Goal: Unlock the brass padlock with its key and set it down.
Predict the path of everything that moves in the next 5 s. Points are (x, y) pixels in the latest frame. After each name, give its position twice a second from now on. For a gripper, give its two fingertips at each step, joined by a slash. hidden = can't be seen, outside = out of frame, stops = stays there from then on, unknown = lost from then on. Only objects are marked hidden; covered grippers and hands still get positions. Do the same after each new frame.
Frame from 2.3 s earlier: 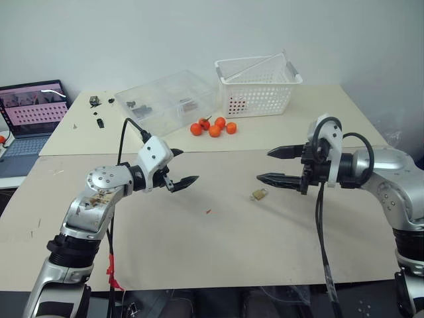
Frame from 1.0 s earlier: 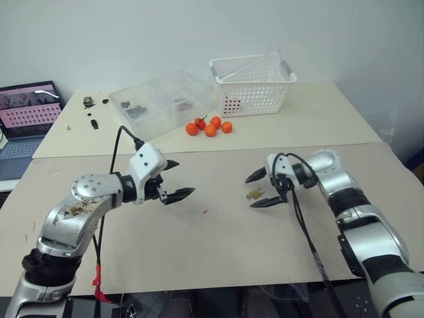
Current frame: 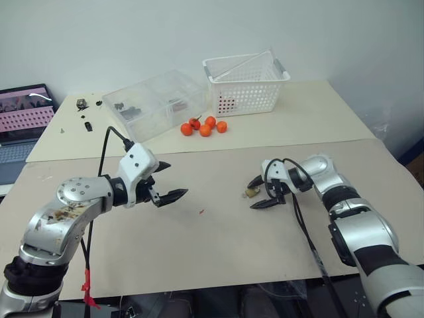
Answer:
brass padlock: (252, 191) (248, 190) (243, 185) (240, 185) (238, 188) (234, 187) (233, 188) (234, 186) (235, 183) (235, 187) (235, 188)
small silver key: (244, 195) (239, 191) (234, 184) (231, 183) (228, 185) (225, 184) (224, 184) (224, 183) (225, 180) (225, 184) (225, 185)
left gripper: (171, 165)/(188, 189) (177, 171)/(194, 191) (184, 178)/(201, 193) (198, 184)/(211, 193) (215, 186)/(222, 189) (221, 185)/(226, 189) (224, 184)/(226, 187) (224, 183)/(226, 186) (225, 180)/(228, 184) (224, 184)/(226, 187) (224, 185)/(228, 188)
right gripper: (247, 187)/(250, 207) (244, 186)/(245, 199) (240, 181)/(240, 193) (238, 180)/(236, 191) (236, 182)/(234, 193) (232, 181)/(230, 193) (231, 182)/(229, 193) (232, 180)/(230, 191) (234, 178)/(231, 189) (233, 181)/(230, 192) (233, 182)/(231, 194)

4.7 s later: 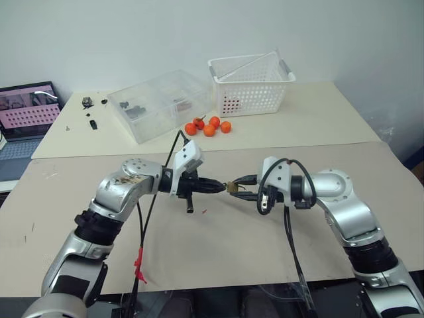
brass padlock: (235, 188) (235, 188) (235, 189) (234, 187) (234, 186) (233, 186) (232, 186) (231, 185) (229, 186) stops
left gripper: (224, 185)/(226, 188) (225, 185)/(229, 188) (226, 185)/(231, 189) (228, 187)/(235, 191) (230, 185)/(237, 189) (231, 185)/(236, 188) (230, 185)/(234, 188) (228, 184)/(231, 187) (227, 185)/(230, 187) stops
right gripper: (233, 182)/(230, 193) (233, 182)/(231, 194) (232, 183)/(231, 194) (232, 181)/(230, 193) (231, 181)/(229, 193) (230, 181)/(228, 193) (232, 181)/(230, 197) (238, 181)/(235, 206) (240, 187)/(238, 190) (235, 184)/(233, 187) (233, 189)/(231, 191)

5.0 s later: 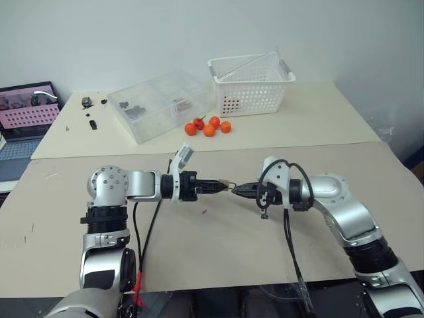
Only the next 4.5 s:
brass padlock: (227, 185) (225, 184) (223, 184) (221, 189) (222, 196) (222, 203) (216, 203) (206, 199) (202, 195) (224, 207)
left gripper: (224, 184)/(227, 187) (224, 185)/(227, 187) (221, 185)/(224, 187) (220, 189)/(223, 192) (220, 197)/(224, 199) (221, 204)/(224, 207) (215, 203)/(218, 206) (204, 200)/(207, 203) (199, 195)/(203, 197) (221, 207)/(225, 210)
right gripper: (233, 189)/(231, 191) (231, 185)/(229, 187) (238, 185)/(236, 187) (241, 182)/(239, 190) (239, 173)/(235, 191) (238, 164)/(231, 193) stops

